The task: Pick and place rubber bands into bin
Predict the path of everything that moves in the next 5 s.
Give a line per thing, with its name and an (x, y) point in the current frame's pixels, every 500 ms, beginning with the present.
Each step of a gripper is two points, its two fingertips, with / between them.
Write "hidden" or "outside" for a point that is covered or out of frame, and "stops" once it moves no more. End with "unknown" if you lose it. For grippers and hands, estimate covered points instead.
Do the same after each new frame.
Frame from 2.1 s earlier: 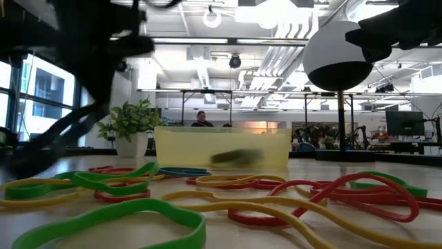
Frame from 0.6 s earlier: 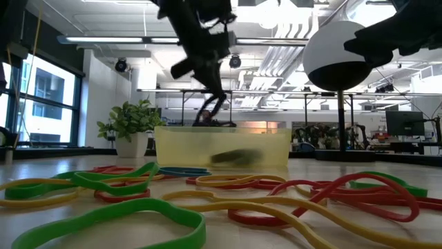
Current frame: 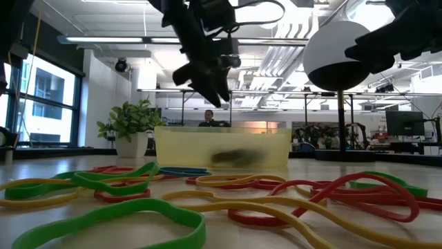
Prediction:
red rubber band: (109, 170) (109, 170) (109, 170) (109, 170) (109, 170) (109, 170) (108, 170) (107, 170) (110, 166) (129, 154) (170, 112)
robot's left gripper: (225, 100)/(217, 105) (194, 69)/(176, 70) (143, 87)/(117, 93) (125, 149)/(106, 156) (127, 151)/(107, 156) (129, 159)/(108, 166) (123, 168)/(105, 175) (114, 173)/(113, 173) (122, 158)/(122, 158) (139, 137)/(139, 137) (172, 71)/(172, 71)
robot's right gripper: (355, 44)/(344, 53) (352, 53)/(343, 61) (353, 74)/(344, 80) outside/(374, 3) outside outside/(375, 4) outside/(373, 4) outside/(373, 4) outside/(370, 8) outside/(367, 12) outside/(365, 15)

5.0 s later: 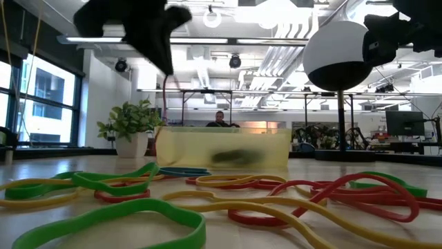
red rubber band: (169, 115) (190, 94) (202, 88) (196, 108) (195, 121) hidden hidden hidden hidden hidden hidden
robot's left gripper: (170, 75)/(170, 75) (199, 25)/(199, 25) (197, 64)/(197, 64) (200, 85)/(200, 85) (195, 97)/(195, 97) (197, 97)/(195, 99) (200, 96)/(193, 98) (182, 81)/(169, 83) (124, 106)/(102, 109) (133, 95)/(106, 98) (170, 133)/(147, 140)
robot's right gripper: outside/(365, 15) outside/(364, 16) outside/(364, 16) (389, 3)/(364, 19) (383, 7)/(360, 23) (382, 12)/(359, 27) (370, 37)/(352, 51) (361, 50)/(347, 61) (360, 49)/(347, 60) stops

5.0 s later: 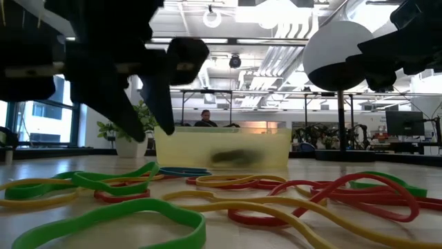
green rubber band: (116, 179) (116, 179) (115, 179) (115, 178) (136, 157) (192, 107) (210, 117) (209, 129) hidden hidden hidden
robot's left gripper: (171, 136)/(148, 142) (170, 166)/(144, 172) (170, 170)/(150, 176) (156, 185)/(155, 185) (175, 150)/(175, 150) (216, 93)/(216, 93) (219, 110)/(219, 110) (212, 122)/(212, 122) (206, 134)/(200, 136) (205, 110)/(192, 112) (170, 83)/(143, 84)
robot's right gripper: (358, 48)/(345, 60) (358, 49)/(345, 61) (358, 49)/(345, 61) (358, 49)/(345, 61) (358, 49)/(345, 61) (358, 50)/(345, 62) (358, 55)/(346, 66) (358, 58)/(346, 68) (355, 59)/(344, 70) (354, 67)/(344, 76) (355, 78)/(345, 87)

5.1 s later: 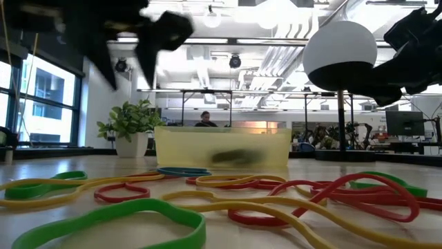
green rubber band: (46, 185) (46, 185) (46, 185) (45, 185) (44, 185) (57, 183) (87, 148) (151, 87) (188, 87) (202, 110) hidden
robot's left gripper: (153, 93)/(123, 94) (123, 127)/(101, 126) (112, 157)/(87, 158) (98, 179)/(70, 183) (92, 183)/(75, 186) (88, 184)/(87, 185) (102, 137)/(102, 137) (158, 73)/(158, 73) (186, 77)/(186, 77) (203, 96)/(203, 96) (200, 127)/(200, 127)
robot's right gripper: (355, 81)/(346, 89) (355, 81)/(346, 89) (357, 90)/(348, 97) (356, 93)/(347, 100) (355, 94)/(347, 101) (356, 94)/(347, 101) (355, 94)/(347, 101) stops

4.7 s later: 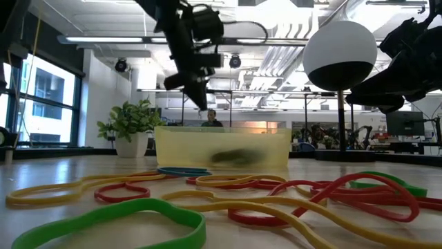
green rubber band: (387, 184) (387, 184) (387, 184) (387, 184) (387, 184) (387, 184) (387, 184) (387, 184) (387, 184) (386, 184) (361, 144)
robot's left gripper: (203, 110)/(203, 110) (201, 128)/(201, 128) (204, 127)/(203, 128) (199, 119)/(193, 122) (185, 43)/(175, 46) (116, 19)/(101, 25) (89, 38)/(74, 48) (85, 59)/(71, 69) stops
robot's right gripper: (352, 93)/(345, 100) (351, 93)/(345, 100) (351, 93)/(345, 100) (351, 93)/(345, 100) (368, 60)/(352, 74) (350, 35)/(328, 52) (347, 115)/(325, 120) (367, 159)/(347, 158) (379, 196)/(358, 190) (372, 195)/(371, 195) (346, 139)/(345, 139)

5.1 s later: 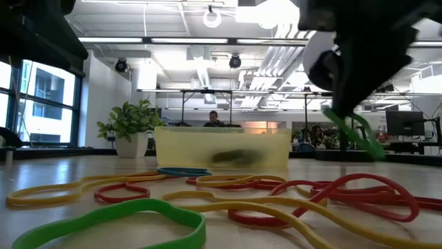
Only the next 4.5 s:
green rubber band: (355, 133) (281, 101) (219, 84) (211, 123) hidden hidden hidden hidden hidden hidden
robot's left gripper: (87, 59)/(73, 68) (89, 57)/(76, 66) (94, 52)/(82, 62) (95, 51)/(84, 60) (97, 48)/(87, 57) (94, 51)/(82, 60) (108, 73)/(87, 79) (118, 89)/(98, 97) (107, 92)/(87, 100) (109, 92)/(90, 100)
robot's right gripper: (332, 120)/(332, 120) (244, 63)/(244, 63) (207, 76)/(207, 76) (206, 120)/(206, 120) (201, 118)/(203, 119) (198, 110)/(201, 114) (214, 82)/(209, 86) (204, 114)/(197, 115) (192, 148)/(187, 146) (190, 164)/(187, 160)

